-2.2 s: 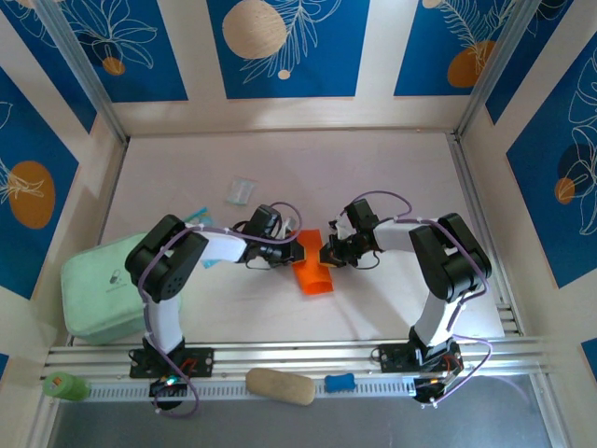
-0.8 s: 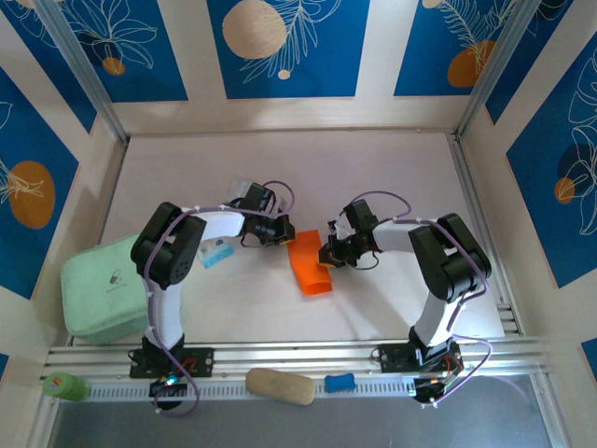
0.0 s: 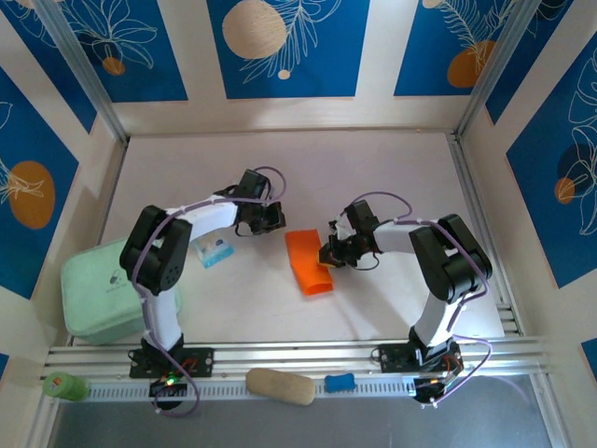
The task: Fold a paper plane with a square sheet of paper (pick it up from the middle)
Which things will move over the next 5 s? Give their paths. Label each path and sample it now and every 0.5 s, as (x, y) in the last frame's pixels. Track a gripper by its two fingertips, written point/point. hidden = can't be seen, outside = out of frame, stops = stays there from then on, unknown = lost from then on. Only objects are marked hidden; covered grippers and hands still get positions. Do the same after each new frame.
robot's left gripper: (284, 226)/(284, 226) (300, 252)/(300, 252) (304, 266)/(304, 266) (300, 274)/(300, 274) (307, 281)/(307, 281) (303, 286)/(303, 286) (306, 293)/(306, 292) (304, 293)/(304, 293) (307, 296)/(307, 296) (305, 297)/(305, 297) (301, 291)/(302, 291)

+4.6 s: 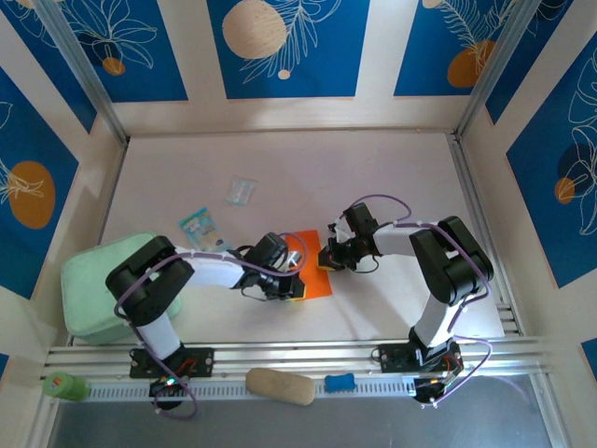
robot's left gripper: (304, 297)/(304, 297) (305, 287)/(306, 287) (305, 288)/(306, 288) (303, 291)/(304, 291) (301, 290)/(302, 290) (303, 291)/(304, 290) (295, 304)/(296, 304) (297, 275)/(298, 274) (297, 275)/(298, 275) (295, 262)/(297, 262) (295, 256)/(296, 255)

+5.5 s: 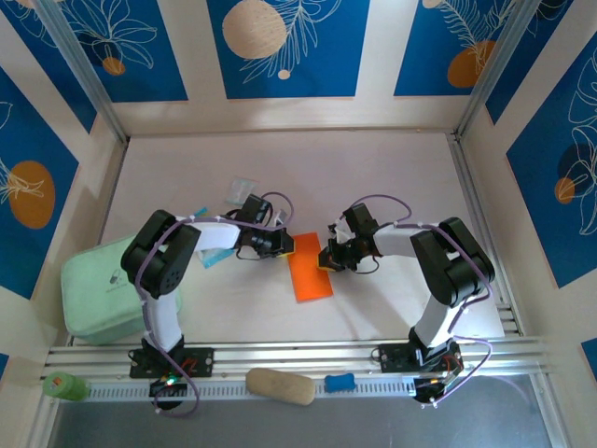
robot's left gripper: (293, 252)/(294, 252) (293, 246)/(294, 246) (293, 241)/(295, 240) (292, 241)/(293, 241) (291, 240)/(292, 240) (282, 234)/(283, 234) (287, 228)/(289, 227) (295, 246)/(297, 245) stops
robot's right gripper: (320, 266)/(320, 266) (320, 266)/(320, 266) (320, 266)/(320, 266) (320, 266)/(320, 266) (320, 266)/(320, 266) (320, 266)/(320, 266) (318, 256)/(325, 258) (323, 285)/(333, 290) (327, 290)/(338, 296) (321, 283)/(329, 288) (326, 288)/(336, 294)

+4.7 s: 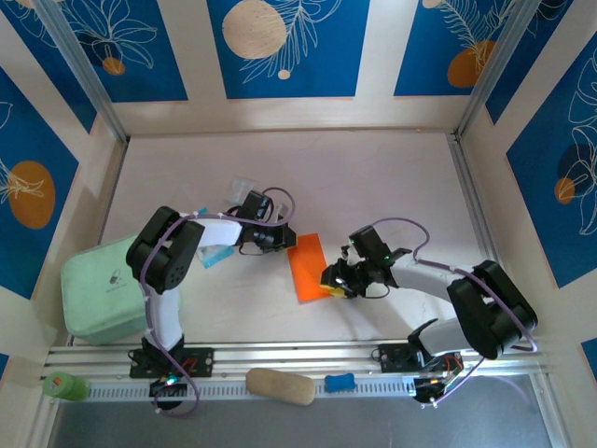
robot's right gripper: (322, 285)/(331, 290) (326, 289)/(336, 295) (317, 281)/(326, 287) (317, 279)/(326, 284) (314, 275)/(322, 280) (310, 273)/(318, 278) (306, 271)/(315, 277) (308, 268)/(316, 275) (306, 265)/(314, 272) stops

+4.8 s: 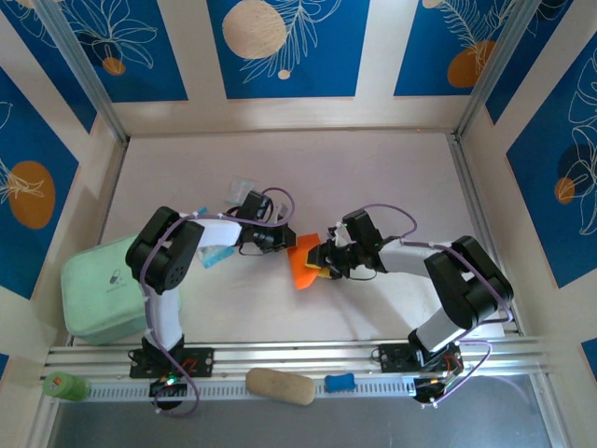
robot's right gripper: (307, 263)/(314, 269) (307, 262)/(315, 268) (307, 262)/(315, 268) (308, 262)/(315, 268) (308, 261)/(315, 267) (309, 261)/(316, 267) (317, 271)/(325, 277) (323, 278)/(331, 284) (332, 283)/(342, 289) (325, 287)/(335, 293) (319, 289)/(328, 295)

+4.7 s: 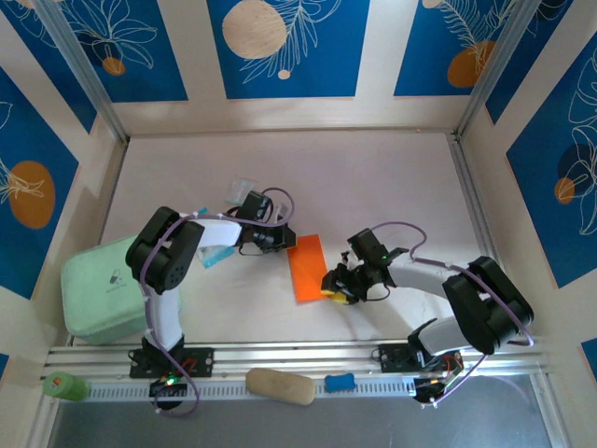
robot's left gripper: (296, 246)/(297, 246) (296, 248)/(297, 247) (296, 256)/(298, 256) (295, 259)/(297, 258) (295, 259)/(297, 258) (293, 248)/(302, 246) (280, 242)/(290, 242) (276, 248)/(285, 247) (287, 261)/(292, 262) (303, 288)/(313, 299) (312, 282)/(324, 303)
robot's right gripper: (323, 291)/(333, 297) (316, 282)/(325, 287) (315, 280)/(324, 285) (312, 268)/(322, 273) (315, 267)/(321, 271) (319, 274)/(319, 274) (322, 269)/(323, 269) (322, 269)/(322, 270) (314, 264)/(316, 266) stops

